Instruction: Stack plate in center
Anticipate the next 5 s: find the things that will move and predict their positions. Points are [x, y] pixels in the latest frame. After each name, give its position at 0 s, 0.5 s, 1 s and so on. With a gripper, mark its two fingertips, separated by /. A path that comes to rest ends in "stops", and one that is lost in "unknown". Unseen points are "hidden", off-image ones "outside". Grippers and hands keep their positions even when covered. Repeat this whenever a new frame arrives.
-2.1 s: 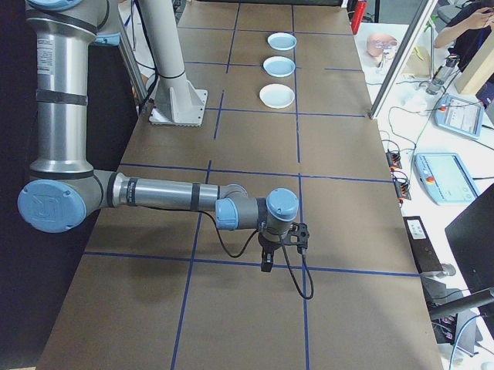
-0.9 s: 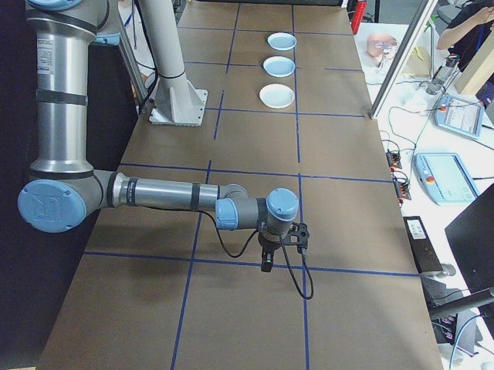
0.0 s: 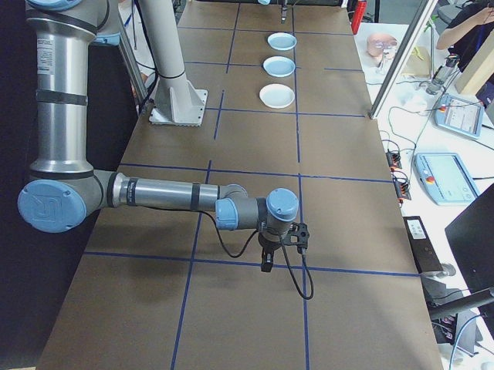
light blue plate: [282, 41] [282, 41] [282, 41] [281, 40] [278, 38] [279, 36] [283, 38] [284, 50] [285, 61] [282, 62] [280, 61]
right gripper: [283, 22]/[283, 19] [282, 30]/[282, 27] [281, 34]/[281, 31] [280, 36]/[280, 33] [279, 32]/[279, 30] [280, 29]/[280, 28] [284, 33]/[284, 31] [285, 44]/[285, 42] [286, 54]/[286, 52] [283, 54]/[283, 52] [282, 54]/[282, 52]

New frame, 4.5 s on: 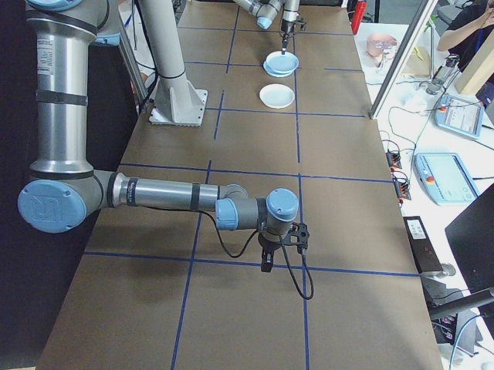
right gripper: [283, 54]/[283, 52] [282, 54]/[282, 52] [280, 54]/[280, 52] [280, 54]/[280, 53] [280, 55]/[280, 53] [280, 55]/[280, 53] [281, 55]/[281, 53] [281, 59]/[281, 56] [280, 66]/[280, 63] [280, 74]/[280, 70] [279, 79]/[279, 76]

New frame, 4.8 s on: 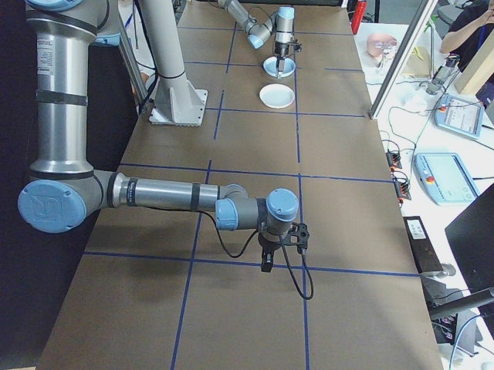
white plate: [276, 96] [277, 96] [277, 96] [277, 96] [280, 82] [284, 66] [282, 59] [278, 58] [279, 59] stops
right gripper: [279, 79]/[279, 75] [278, 81]/[278, 78] [277, 84]/[277, 81] [276, 86]/[276, 84] [280, 72]/[280, 71] [283, 56]/[283, 55] [282, 49]/[282, 48] stops

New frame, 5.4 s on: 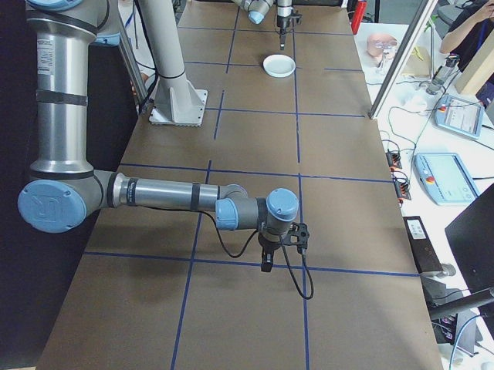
right gripper: [283, 50]/[283, 47] [291, 31]/[291, 29] outside outside outside outside outside outside outside outside outside

